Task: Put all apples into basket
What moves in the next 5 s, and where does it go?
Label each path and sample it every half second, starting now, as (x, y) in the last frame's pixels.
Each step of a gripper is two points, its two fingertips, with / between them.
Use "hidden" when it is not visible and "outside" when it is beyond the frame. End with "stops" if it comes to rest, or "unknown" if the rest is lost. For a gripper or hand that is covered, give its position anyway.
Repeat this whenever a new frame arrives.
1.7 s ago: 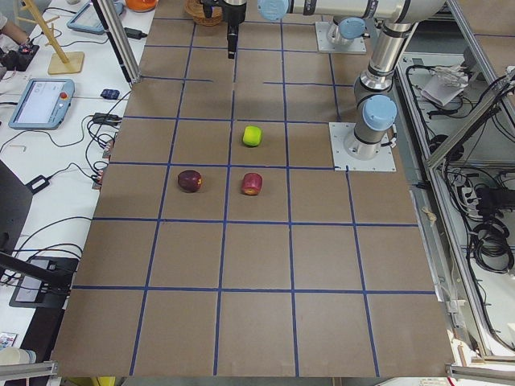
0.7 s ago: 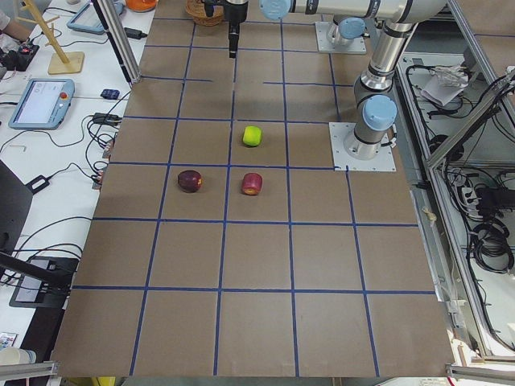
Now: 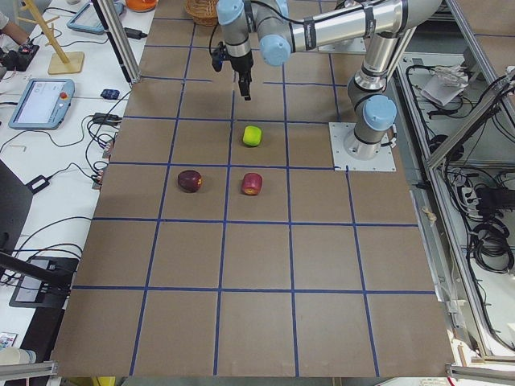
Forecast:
green apple: (252, 136) (252, 136) (252, 136) (244, 117) (234, 93) (231, 80) (234, 76) hidden hidden hidden hidden
robot's left gripper: (248, 99)/(249, 83) (256, 135)/(259, 119) (254, 146)/(256, 130) (245, 140)/(248, 127) (232, 104)/(231, 90) (236, 82)/(233, 68) (237, 82)/(234, 67) (229, 82)/(224, 66) (232, 113)/(231, 95) (235, 158)/(239, 138) (243, 185)/(249, 166)
robot's right gripper: outside outside outside outside outside outside outside outside (236, 25)/(236, 14) (231, 56)/(231, 47) (230, 70)/(230, 61)

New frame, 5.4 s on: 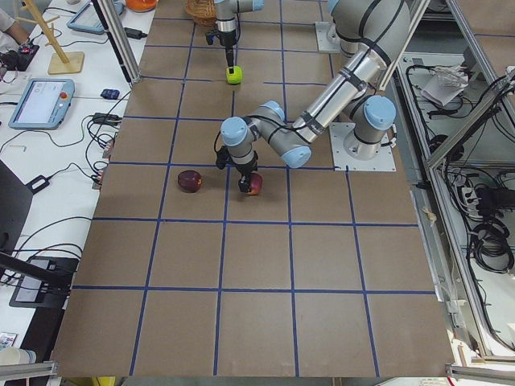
green apple: (234, 76) (233, 75) (233, 75) (225, 46) hidden hidden hidden hidden hidden hidden hidden
red apple: (252, 184) (245, 169) (237, 154) (231, 118) (230, 88) (231, 70) stops
robot's left gripper: (249, 191)/(255, 171) (248, 191)/(253, 176) (237, 169)/(242, 155) (228, 127)/(228, 113) (227, 90)/(226, 78) (232, 77)/(231, 65) (236, 78)/(233, 62) (223, 90)/(219, 73) (200, 132)/(202, 114) (190, 174)/(199, 157) (188, 189)/(199, 173)
robot's right gripper: (232, 74)/(231, 66) (234, 83)/(233, 75) (235, 86)/(234, 78) (227, 66)/(226, 58) (213, 8)/outside outside outside outside outside (218, 7)/outside (229, 40)/(229, 31)

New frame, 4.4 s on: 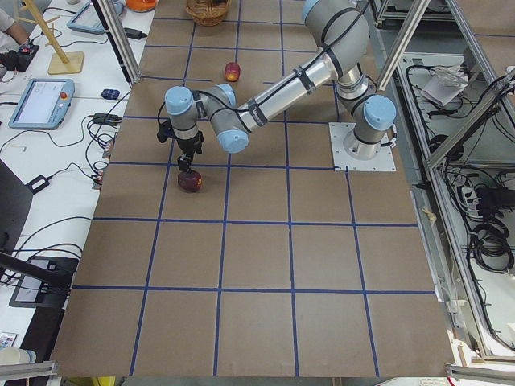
red apple: (232, 72) (232, 72) (232, 72) (232, 71) (232, 70) hidden hidden hidden hidden hidden (208, 2)
dark purple-red apple: (190, 181) (190, 181) (190, 181) (195, 167) (205, 139) (219, 91) (225, 85) (231, 79) (236, 75) stops
robot's left gripper: (190, 171)/(199, 154) (189, 189)/(199, 172) (189, 191)/(199, 175) (197, 177)/(204, 163) (212, 137)/(212, 121) (224, 101)/(222, 86) (230, 80)/(229, 68) (238, 80)/(238, 68) (236, 76)/(236, 62) (247, 65)/(245, 49) (255, 58)/(253, 42)
robot's right gripper: (217, 3)/outside (228, 37)/(228, 28) (234, 63)/(235, 53) (235, 74)/(238, 65) (231, 79)/(235, 70) (226, 72)/(229, 65) (215, 30)/(218, 24) outside outside (213, 1)/outside outside

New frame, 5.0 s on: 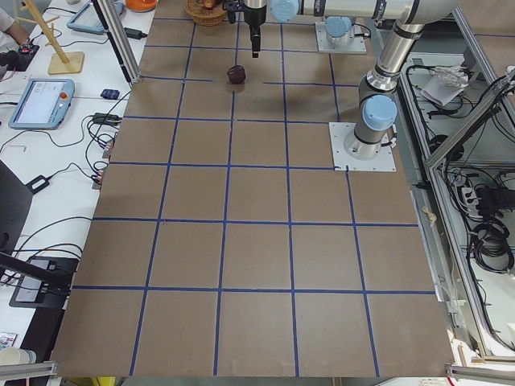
dark purple-red apple: (236, 75) (236, 75) (236, 75) (236, 75) (235, 73) (231, 62) (227, 50) (222, 36) (215, 21) (210, 7) (209, 7)
robot's right gripper: outside (215, 10)/(214, 1) (225, 44)/(225, 35) (231, 71)/(232, 61) (236, 79)/(237, 68) (236, 82)/(238, 72) (234, 78)/(236, 69) (217, 31)/(222, 23) (214, 3)/outside (210, 6)/outside (207, 7)/outside

